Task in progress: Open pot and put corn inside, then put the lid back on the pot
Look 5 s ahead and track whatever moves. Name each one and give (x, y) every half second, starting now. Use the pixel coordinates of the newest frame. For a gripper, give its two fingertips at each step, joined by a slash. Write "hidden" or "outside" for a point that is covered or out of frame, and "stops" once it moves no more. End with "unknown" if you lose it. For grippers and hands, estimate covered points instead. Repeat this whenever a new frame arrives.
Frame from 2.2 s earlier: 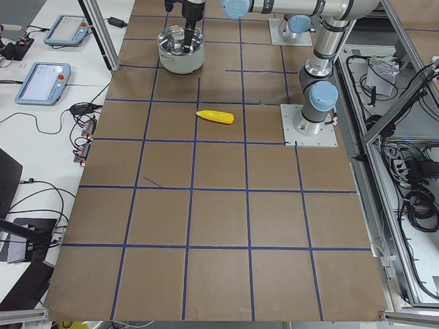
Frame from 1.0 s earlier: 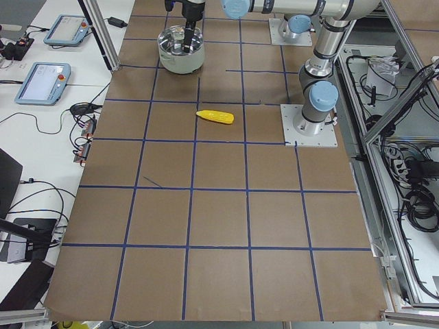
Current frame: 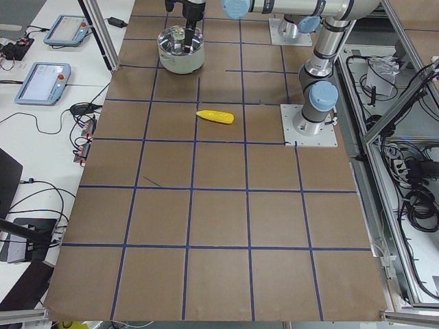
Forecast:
glass pot lid: (180, 38) (180, 38) (180, 38) (180, 38) (180, 38) (180, 38) (181, 35) (182, 28) hidden hidden hidden
robot's left gripper: (187, 52)/(189, 40) (187, 52)/(190, 40) (187, 53)/(189, 40) (187, 52)/(190, 40) (187, 53)/(190, 40) (187, 53)/(190, 40) (187, 53)/(189, 40) (187, 53)/(189, 40) (187, 54)/(189, 41) (190, 58)/(192, 45) (189, 67)/(192, 54)
robot's right gripper: (188, 19)/(188, 9) (181, 29)/(181, 18) (180, 31)/(180, 21) (179, 35)/(180, 25) (180, 37)/(180, 27) (180, 38)/(180, 29) (180, 37)/(180, 31) (182, 26)/(182, 20) (187, 1)/outside outside outside

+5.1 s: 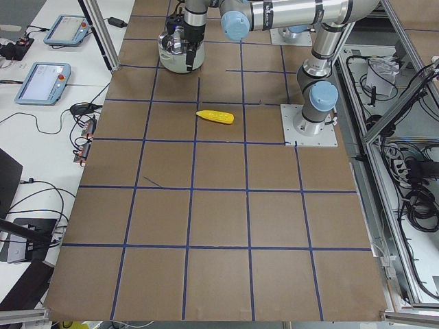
yellow corn cob: (216, 117) (216, 117) (216, 117) (216, 117) (216, 117) (216, 117) (217, 119) (217, 120) (215, 118) (212, 110) (207, 106)
robot's left gripper: (190, 71)/(193, 58) (193, 89)/(196, 76) (203, 104)/(206, 91) (210, 111)/(212, 99) (209, 117)/(212, 105) (210, 126)/(213, 113) (210, 127)/(213, 115) (210, 127)/(211, 119) (208, 124)/(209, 119) (204, 114)/(204, 111) (204, 116)/(204, 113)

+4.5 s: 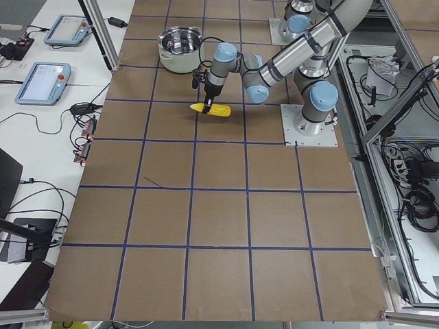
yellow corn cob: (212, 110) (207, 105) (201, 101) (196, 97) (185, 76) (175, 55) (176, 44) (177, 35) (179, 40) (181, 45) (182, 49)
robot's left gripper: (204, 114)/(204, 110) (203, 117)/(204, 113) (201, 116)/(201, 112) (189, 103)/(190, 100) (175, 84)/(176, 80) (167, 62)/(168, 59) (169, 50)/(170, 47) (170, 39)/(171, 37) (169, 33)/(171, 29) (170, 32)/(174, 25) (161, 40)/(164, 31)

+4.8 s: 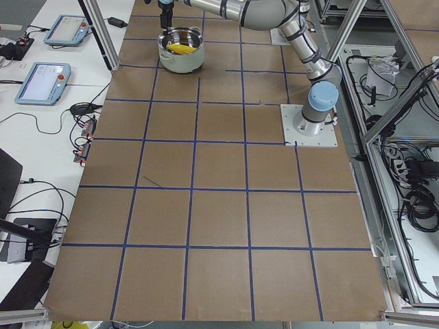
glass pot lid: hidden hidden hidden hidden hidden (184, 23) (183, 30) (183, 36) (182, 38) stops
robot's left gripper: (166, 35)/(170, 27) (151, 48)/(153, 39) (144, 60)/(148, 50) (154, 80)/(157, 68) (164, 87)/(166, 75) (173, 79)/(175, 67) (189, 70)/(190, 58) (192, 59)/(193, 47) (198, 52)/(199, 39) (208, 55)/(208, 43) (213, 55)/(212, 43)
robot's right gripper: outside outside outside (201, 9)/(201, 4) (191, 27)/(190, 21) (188, 30)/(188, 24) (186, 33)/(185, 27) (184, 36)/(183, 30) (183, 37)/(182, 31) (179, 36)/(178, 30) (179, 36)/(178, 30)

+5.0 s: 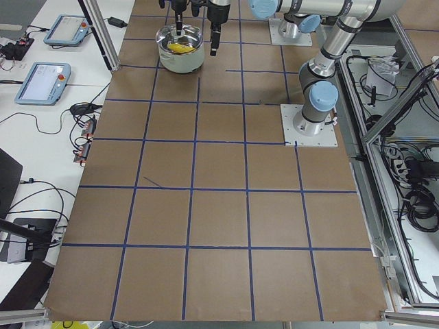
robot's right gripper: (179, 36)/(178, 30) (178, 36)/(178, 30) (179, 36)/(178, 30) (179, 37)/(179, 31) (180, 36)/(180, 31) (178, 35)/(178, 29) (179, 35)/(179, 29) (180, 36)/(180, 30) (179, 35)/(179, 29) (176, 31)/(176, 24) (175, 10)/(176, 0)

